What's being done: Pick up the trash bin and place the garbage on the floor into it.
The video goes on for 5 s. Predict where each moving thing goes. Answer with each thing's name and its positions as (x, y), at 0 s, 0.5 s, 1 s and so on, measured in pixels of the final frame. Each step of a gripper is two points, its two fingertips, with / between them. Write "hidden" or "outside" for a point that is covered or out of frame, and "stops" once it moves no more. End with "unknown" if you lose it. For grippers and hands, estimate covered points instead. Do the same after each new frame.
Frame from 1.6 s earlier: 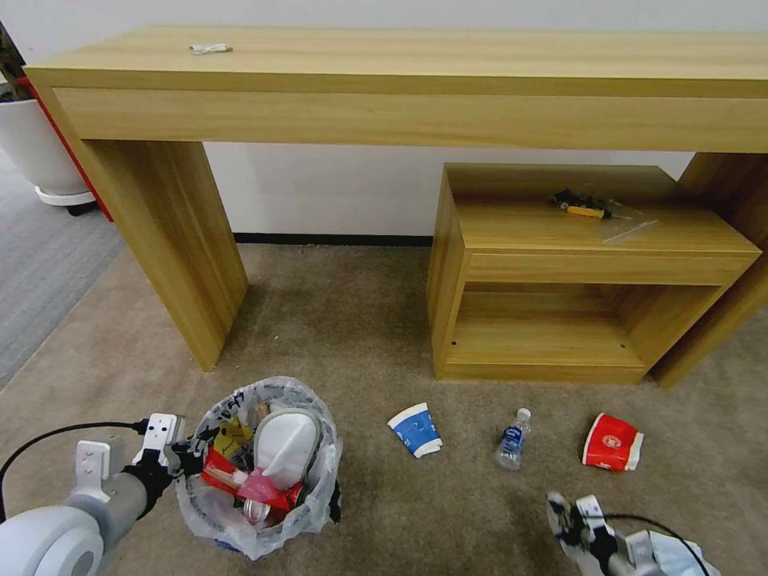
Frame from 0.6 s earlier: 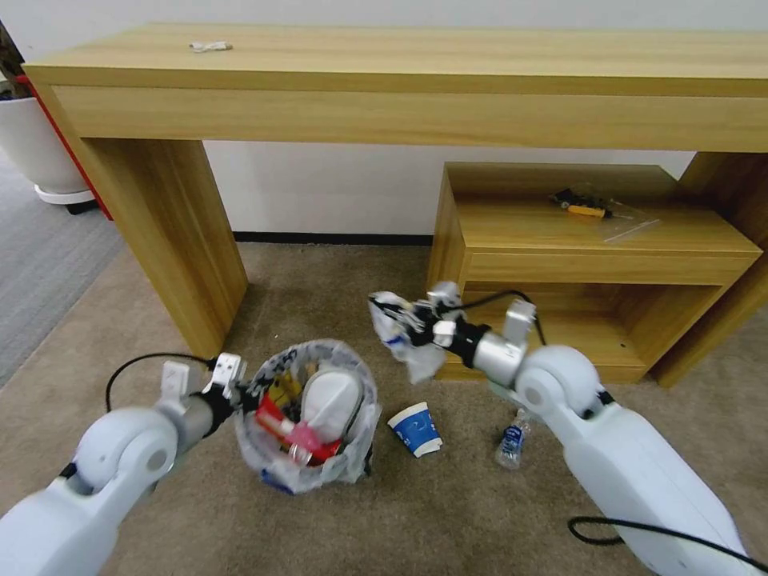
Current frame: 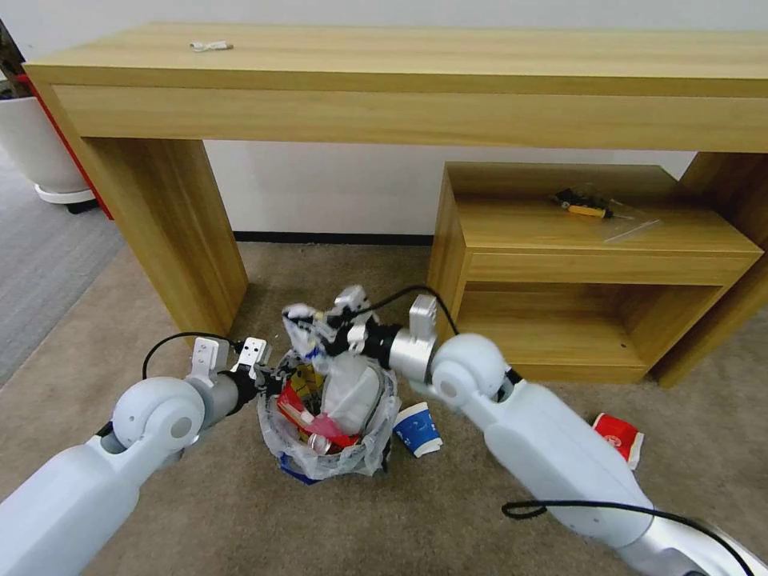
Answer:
trash bin with plastic liner: (330, 414) (328, 411) (325, 407) (320, 408) (302, 415) (288, 425) (282, 435) (276, 446) stops
crumpled white plastic wrapper: (335, 364) (338, 378) (341, 393) (338, 400) (321, 414) (308, 429) (301, 437) (294, 446) (293, 448) stops
blue paper cup: (416, 430) (416, 430) (416, 430) (416, 430) (416, 430) (416, 432) (416, 435) (415, 439) (416, 448) (416, 456) (415, 456)
clear plastic water bottle: hidden hidden hidden hidden (512, 440) (513, 443) (513, 447) (513, 450) (516, 460) (518, 468) (516, 468)
red paper cup: (613, 443) (613, 443) (613, 443) (613, 443) (613, 443) (614, 445) (615, 449) (617, 453) (620, 463) (624, 472) (621, 470)
light blue face mask: hidden hidden (677, 559) (677, 559) (677, 559) (678, 562) (680, 567) (682, 571) (688, 574) stops
robot's left gripper: (294, 372)/(295, 372) (291, 376)/(291, 376) (290, 372)/(290, 372) (278, 378)/(278, 378) (272, 382)/(272, 382) (237, 407)/(237, 407) (236, 411)/(236, 411) (238, 413)/(238, 413) (240, 414)/(241, 414) (240, 412)/(240, 412) (247, 413)/(247, 413)
robot's right gripper: (288, 321)/(288, 322) (302, 357)/(302, 357) (310, 369)/(309, 369) (316, 362)/(307, 373) (339, 323)/(310, 352) (443, 327)/(405, 347) (488, 383)/(450, 394) (487, 390)/(449, 401) (478, 411)/(441, 422) (436, 436)/(403, 450) (428, 441)/(397, 454)

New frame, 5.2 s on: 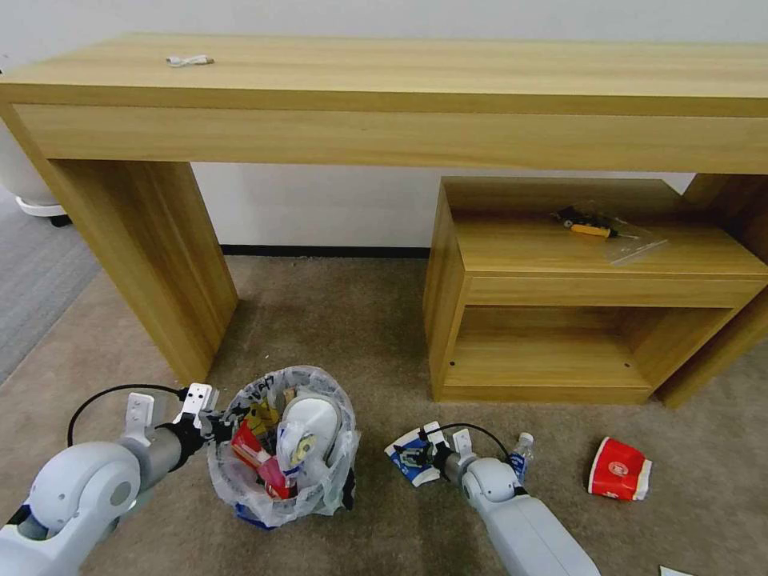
trash bin with plastic liner: (283, 446) (285, 446) (288, 448) (289, 449) (300, 443) (314, 436) (325, 434) (325, 436) (321, 438) (318, 446) (316, 453)
crumpled white plastic wrapper: (301, 450) (303, 450) (305, 452) (307, 452) (318, 444) (332, 434) (342, 432) (338, 439) (331, 443) hidden hidden
blue paper cup: (414, 456) (401, 468) (408, 459) (418, 420) (398, 396) (370, 376) (346, 373) (328, 392) (318, 412) (320, 433) (322, 454)
robot's left gripper: (249, 411)/(249, 412) (249, 410)/(250, 410) (251, 411)/(251, 411) (252, 412)/(253, 412) (260, 410)/(261, 410) (282, 399)/(282, 399) (291, 397)/(291, 397) (285, 398)/(285, 398) (286, 393)/(286, 394) (287, 396)/(287, 396) (279, 411)/(279, 411)
robot's right gripper: (425, 445)/(396, 457) (413, 453)/(397, 460) (412, 438)/(412, 438) (422, 405)/(422, 405) (417, 331)/(416, 331) (364, 337)/(364, 337) (353, 346)/(353, 346) (316, 366)/(316, 366) (328, 384)/(326, 388) (339, 340)/(318, 369) (427, 310)/(383, 338)

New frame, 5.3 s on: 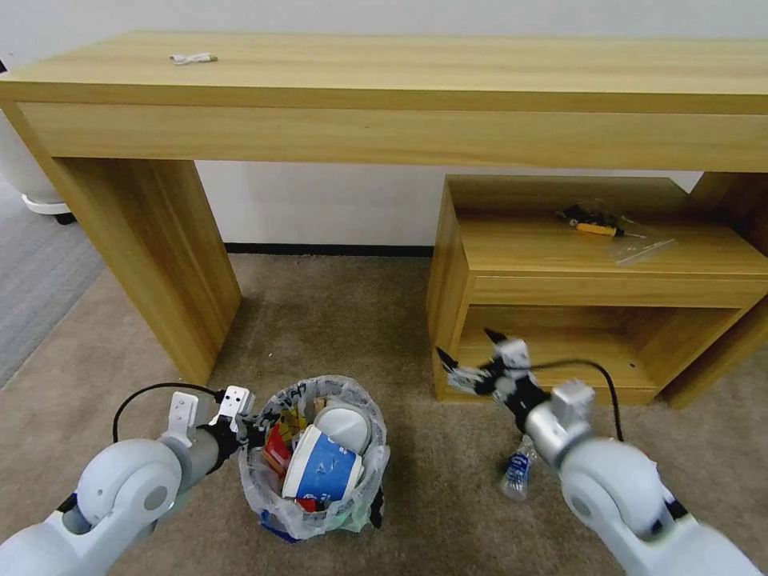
trash bin with plastic liner: (314, 457) (318, 464) (321, 470) (324, 475) (324, 473) (325, 471) (327, 470) (347, 450) (361, 444) (355, 451) (343, 462)
blue paper cup: (323, 467) (326, 474) (330, 481) (332, 486) (332, 484) (332, 482) (334, 481) (354, 462) (368, 456) (361, 463) (348, 474)
clear plastic water bottle: (518, 468) (518, 468) (518, 468) (518, 466) (515, 457) (503, 441) (454, 398) (381, 353) (365, 380) (352, 394) (339, 405)
robot's left gripper: (278, 418)/(278, 419) (283, 425)/(284, 425) (286, 432)/(286, 432) (289, 433)/(289, 433) (288, 429)/(289, 429) (288, 427)/(288, 427) (292, 427)/(292, 427) (317, 406)/(317, 406) (331, 403)/(331, 403) (328, 397)/(328, 398) (300, 412)/(300, 412)
robot's right gripper: (491, 335)/(443, 353) (564, 410)/(516, 414) (555, 472)/(511, 458) (530, 470)/(490, 454) (517, 465)/(496, 455) (516, 450)/(511, 448) (457, 406)/(454, 406) (380, 373)/(378, 375) (383, 388)/(372, 401) (400, 374)/(367, 412) (470, 354)/(424, 378)

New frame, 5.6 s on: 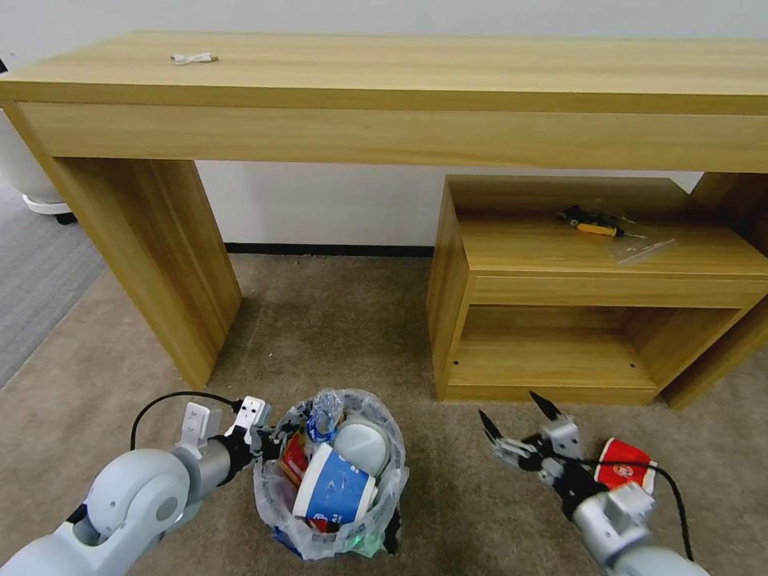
trash bin with plastic liner: (330, 474) (334, 476) (337, 479) (337, 481) (336, 484) (336, 488) stops
blue paper cup: (334, 487) (337, 489) (340, 492) (340, 494) (340, 497) (339, 502) stops
clear plastic water bottle: (324, 419) (326, 420) (329, 422) (329, 425) (328, 427) (328, 431) stops
red paper cup: (624, 472) (624, 472) (623, 469) (605, 458) (563, 450) (528, 451) stops
light blue face mask: hidden hidden hidden hidden (620, 569) (579, 567) stops
robot's left gripper: (297, 429)/(297, 429) (300, 431)/(300, 431) (302, 434)/(302, 434) (301, 436)/(302, 436) stops
robot's right gripper: (531, 395)/(480, 413) (567, 403)/(513, 418) (586, 412)/(531, 426) (584, 413)/(531, 426) (584, 415)/(531, 427) (603, 450)/(553, 448) (578, 462)/(535, 449) (561, 462)/(539, 455) (553, 460)/(537, 455) (544, 455)/(528, 450) (535, 453)/(530, 452)

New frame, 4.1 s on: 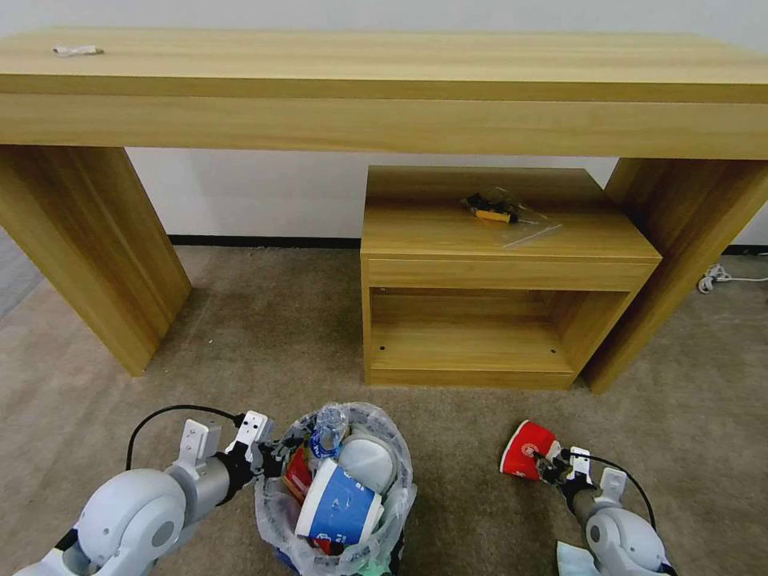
trash bin with plastic liner: (335, 492) (334, 492) (334, 492) (334, 491) (333, 481) (332, 444) (346, 431) (347, 428) (348, 425) (338, 425) (328, 426)
blue paper cup: (338, 505) (337, 505) (337, 504) (336, 503) (336, 494) (337, 458) (350, 442) (351, 441) (353, 440) (343, 441) (333, 442)
clear plastic water bottle: (328, 434) (327, 434) (327, 433) (326, 432) (325, 424) (324, 392) (336, 379) (337, 378) (337, 377) (329, 377) (321, 377)
red paper cup: (530, 451) (528, 450) (526, 448) (525, 432) (513, 389) (439, 348) (366, 366) (364, 384) (362, 402) (349, 412) (335, 423)
robot's left gripper: (300, 443)/(301, 443) (299, 441)/(299, 441) (299, 441)/(299, 441) (300, 442)/(300, 442) (297, 436)/(297, 436) (292, 401)/(292, 401) (315, 386)/(315, 386) (314, 383)/(314, 383) (314, 383)/(315, 383) (306, 384)/(306, 384) (302, 386)/(302, 386)
robot's right gripper: (552, 459)/(536, 454) (542, 455)/(527, 450) (534, 452)/(532, 452) (539, 441)/(539, 441) (529, 381)/(528, 381) (446, 340)/(446, 340) (377, 357)/(377, 357) (378, 379)/(377, 379) (374, 390)/(374, 390) (383, 377)/(365, 387) (413, 360)/(376, 378)

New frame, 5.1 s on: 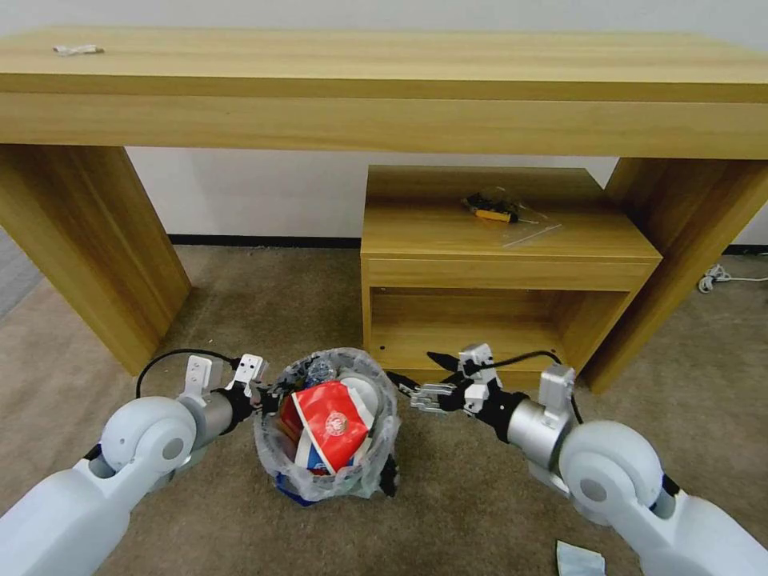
trash bin with plastic liner: (326, 426) (326, 434) (327, 437) (328, 438) (332, 440) (334, 443) (333, 444) (333, 445) (335, 444) (340, 437) (352, 421)
blue paper cup: (331, 442) (330, 449) (331, 453) (332, 454) (336, 456) (339, 459) (338, 461) (338, 462) (340, 460) (345, 452) (356, 435)
clear plastic water bottle: (319, 377) (318, 383) (319, 386) (320, 386) (325, 389) (328, 391) (327, 392) (327, 392) (329, 392) (334, 385) (345, 371)
red paper cup: (332, 425) (331, 432) (331, 436) (332, 437) (336, 439) (339, 442) (338, 444) (338, 445) (340, 444) (346, 436) (357, 420)
light blue face mask: (581, 568) (581, 568) (578, 568) (557, 568) (546, 568) (547, 566) (545, 561) (542, 547) (534, 498) (505, 454) (444, 417)
robot's left gripper: (296, 387)/(296, 387) (289, 397)/(290, 397) (293, 400)/(293, 400) (295, 399)/(295, 399) (300, 400)/(300, 400) (299, 407)/(300, 407) (298, 405)/(298, 405) (300, 406)/(300, 406) (301, 404)/(302, 404) (303, 401)/(303, 401) (318, 393)/(318, 393)
robot's right gripper: (423, 355)/(384, 375) (493, 358)/(452, 384) (524, 384)/(482, 408) (539, 405)/(500, 429) (589, 515)/(560, 552) (573, 538)/(543, 572) (561, 539)/(535, 566) (539, 535)/(530, 543) (529, 510)/(529, 511) (512, 391)/(512, 391) (418, 334)/(418, 335)

